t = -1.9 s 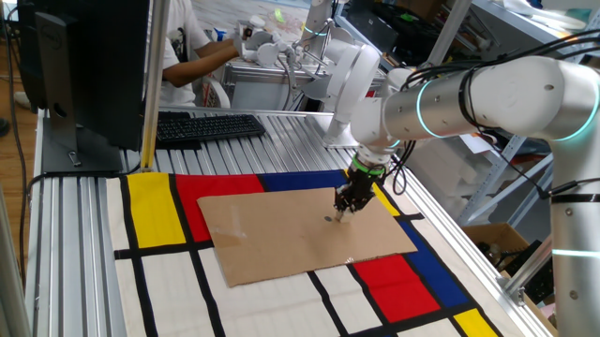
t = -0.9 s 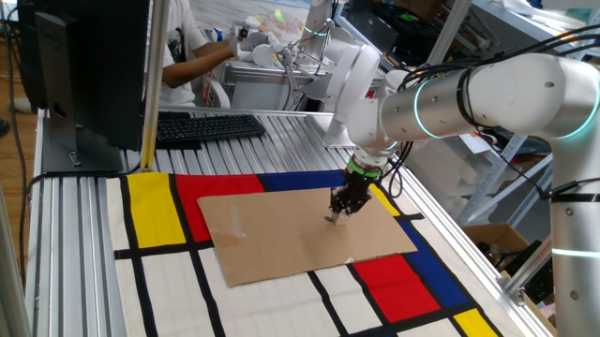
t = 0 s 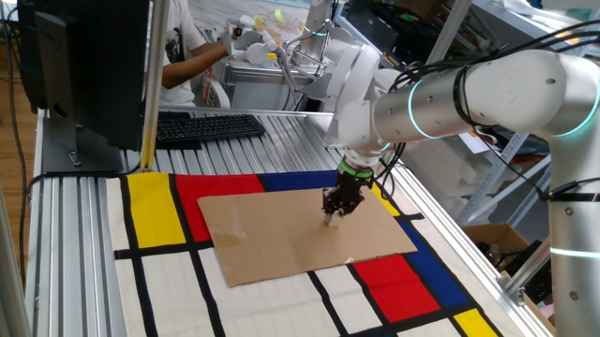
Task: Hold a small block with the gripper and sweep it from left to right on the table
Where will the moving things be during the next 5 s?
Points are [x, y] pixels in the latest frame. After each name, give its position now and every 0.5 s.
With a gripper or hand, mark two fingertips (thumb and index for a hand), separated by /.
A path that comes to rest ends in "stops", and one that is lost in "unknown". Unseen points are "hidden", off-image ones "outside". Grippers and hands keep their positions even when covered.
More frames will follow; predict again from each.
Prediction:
small wooden block: [334, 220] [335, 221] [335, 221] [331, 221] [329, 222] [327, 222] [326, 223] [326, 223] [324, 223] [321, 224] [318, 225]
human hand on the left: [231, 37]/[238, 41] [231, 37]/[238, 41] [231, 37]/[238, 41] [228, 37]/[236, 40] [226, 36]/[234, 40] [225, 36]/[232, 40] [224, 36]/[232, 40] [224, 36]/[231, 40] [222, 37]/[229, 40] [219, 37]/[226, 41] [216, 38]/[224, 42]
human hand on the right: [236, 32]/[243, 34] [236, 32]/[243, 34] [236, 32]/[243, 34] [233, 32]/[240, 34] [231, 32]/[238, 34] [229, 32]/[236, 34] [229, 32]/[235, 34] [228, 32]/[235, 34] [226, 32]/[233, 34] stops
gripper: [328, 221]/[336, 221] [328, 222]/[336, 222] [328, 222]/[336, 222] [326, 223]/[334, 223] [323, 223]/[331, 224] [321, 224]/[329, 223] [321, 224]/[329, 224] [320, 224]/[328, 224] [318, 225]/[326, 225] stops

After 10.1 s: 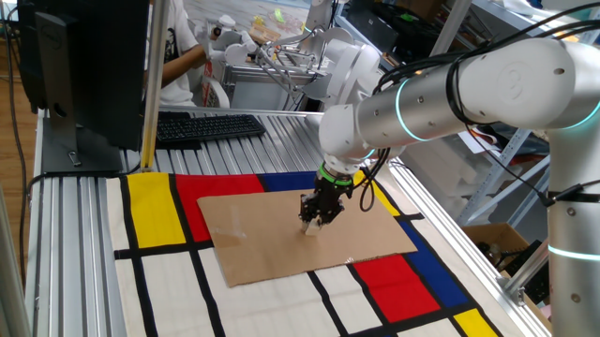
human hand on the left: [211, 40]/[218, 44] [213, 39]/[220, 43] [232, 35]/[239, 38] [247, 38]/[255, 42] stops
human hand on the right: [216, 32]/[222, 34] [217, 30]/[224, 32] [236, 26]/[243, 29] [252, 30]/[259, 33] stops

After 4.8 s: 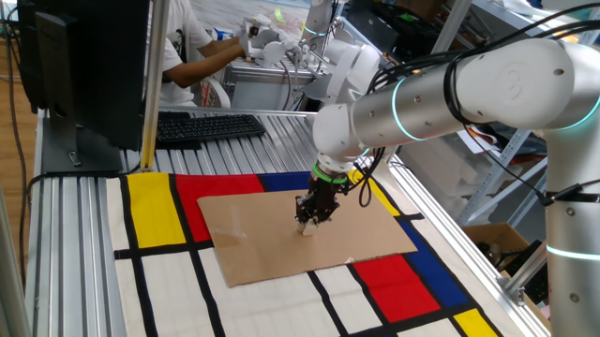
small wooden block: [308, 228] [308, 228] [305, 228] [303, 228] [300, 229] [297, 230] [293, 231] [290, 233] [287, 235] [282, 236] [279, 237]
human hand on the left: [248, 38]/[256, 42] [248, 38]/[256, 42] [246, 38]/[253, 42] [244, 37]/[251, 41] [241, 37]/[248, 41] [239, 37]/[246, 40] [235, 36]/[243, 40] [231, 36]/[239, 40] [228, 36]/[236, 40] [226, 36]/[233, 40] [223, 37]/[230, 41]
human hand on the right: [253, 31]/[260, 34] [253, 31]/[260, 34] [251, 30]/[257, 33] [248, 30]/[255, 33] [247, 30]/[253, 33] [244, 30]/[251, 33] [241, 30]/[247, 33] [238, 30]/[244, 33] [235, 30]/[242, 33] [232, 30]/[239, 33] [229, 30]/[235, 33]
gripper: [302, 230]/[310, 229] [302, 229]/[310, 229] [302, 230]/[310, 229] [297, 229]/[306, 229] [294, 230]/[302, 230] [290, 231]/[299, 231] [287, 232]/[296, 232] [283, 234]/[292, 234] [280, 235]/[289, 235] [277, 236]/[286, 236] [274, 237]/[283, 237]

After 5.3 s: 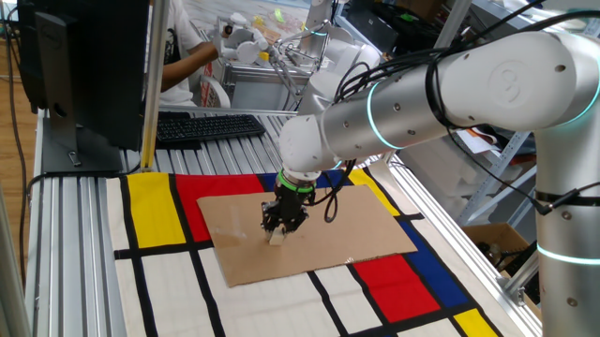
small wooden block: [277, 238] [273, 239] [271, 240] [269, 242] stops
gripper: [270, 238]/[279, 238] [267, 240]/[277, 240] [264, 241]/[274, 241] [261, 241]/[271, 242] [258, 243]/[268, 244] stops

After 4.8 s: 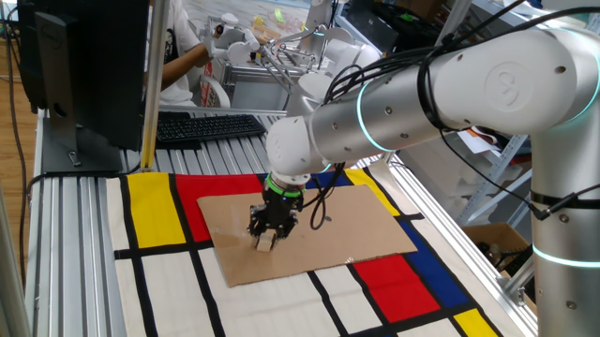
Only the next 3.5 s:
human hand on the left: [213, 39]/[220, 43] [215, 35]/[223, 39] [218, 32]/[225, 34] [222, 29]/[230, 32] [228, 28]/[236, 31] [231, 46]/[239, 50] [231, 77]/[239, 82] [231, 108]/[240, 115]
human hand on the right: [218, 30]/[225, 33] [221, 26]/[227, 29] [223, 22]/[230, 25] [227, 18]/[234, 21] [232, 16]/[239, 19] [239, 17]/[245, 20] [246, 18]/[252, 21] [253, 19]/[259, 22]
gripper: [256, 243]/[271, 245] [258, 242]/[272, 244] [263, 237]/[278, 239] [271, 235]/[284, 236] [282, 233]/[289, 234] [300, 229]/[300, 229] [310, 226]/[310, 226] [312, 226]/[312, 226]

